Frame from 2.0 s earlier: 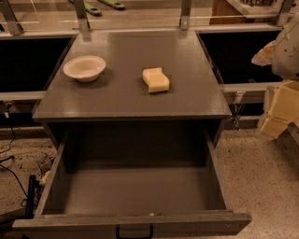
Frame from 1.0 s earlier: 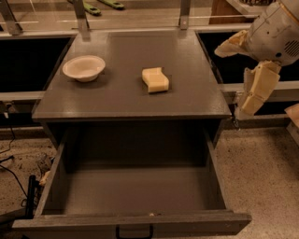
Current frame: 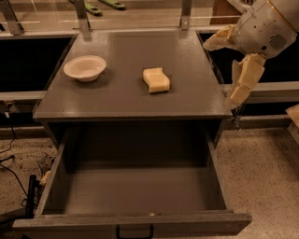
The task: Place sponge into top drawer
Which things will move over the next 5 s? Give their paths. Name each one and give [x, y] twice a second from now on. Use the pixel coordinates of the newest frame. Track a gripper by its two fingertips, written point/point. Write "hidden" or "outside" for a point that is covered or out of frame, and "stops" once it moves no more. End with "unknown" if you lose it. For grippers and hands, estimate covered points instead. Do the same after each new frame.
robot gripper with yellow fingers: [204, 46]/[228, 106] [195, 43]/[214, 94] [186, 43]/[200, 89] [184, 49]/[195, 92] [177, 57]/[188, 96] [171, 54]/[181, 92] [157, 49]/[165, 86] [157, 49]/[166, 87] [157, 50]/[164, 88] [154, 54]/[161, 90] [147, 57]/[154, 92]

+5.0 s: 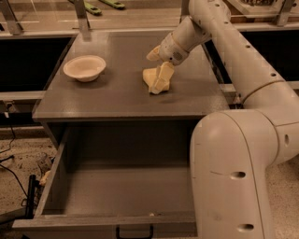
yellow sponge: [156, 80] [156, 80] [156, 81] [155, 82] [155, 83] [155, 83] [155, 83] [158, 76] [165, 73] [172, 70] [169, 73]
robot gripper with yellow fingers: [147, 57]/[154, 92] [149, 63]/[157, 97] [149, 67]/[156, 98] [148, 70]/[154, 97] [147, 73]/[152, 95] [147, 73]/[152, 95] [147, 73]/[152, 95] [150, 65]/[157, 90] [157, 60]/[164, 88] [163, 55]/[171, 86] [159, 57]/[169, 90]

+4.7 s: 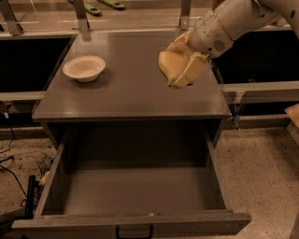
yellow sponge: [175, 69] [167, 75] [166, 89] [171, 108] [180, 128] [180, 132] [173, 140] [166, 151] [162, 157] [160, 161] [158, 166]
robot gripper with yellow fingers: [165, 53]/[174, 85] [156, 58]/[166, 92] [154, 72]/[167, 107] [158, 89]/[173, 128] [166, 108]/[182, 150] [166, 111]/[181, 153] [161, 121]/[174, 161] [155, 133]/[166, 170] [152, 138]/[162, 176] [150, 143]/[159, 180] [149, 149]/[156, 185]

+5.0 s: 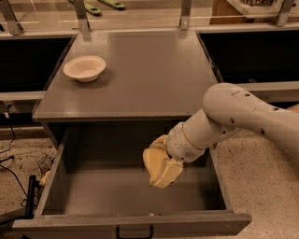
yellow sponge: [158, 166] [157, 167] [159, 171] [161, 176] [162, 178] [162, 179] [160, 179] [159, 175] stops
robot gripper with yellow fingers: [149, 149]/[156, 185] [148, 150]/[154, 186] [150, 154]/[155, 189] [153, 159]/[157, 192] [154, 162]/[158, 195] [154, 163]/[157, 195] [153, 164]/[154, 195] [153, 162]/[151, 189] stops

